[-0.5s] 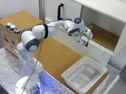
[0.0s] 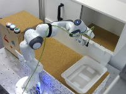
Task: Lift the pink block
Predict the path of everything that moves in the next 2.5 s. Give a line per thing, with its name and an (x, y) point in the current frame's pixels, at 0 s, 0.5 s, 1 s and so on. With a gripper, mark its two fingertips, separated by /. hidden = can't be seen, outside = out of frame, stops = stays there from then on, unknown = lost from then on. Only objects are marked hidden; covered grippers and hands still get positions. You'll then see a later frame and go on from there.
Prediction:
gripper: (91, 36)/(84, 34) (94, 36)/(87, 33) (96, 36)/(89, 33) (96, 36)/(89, 33) (96, 36)/(91, 34) (95, 35)/(93, 33)

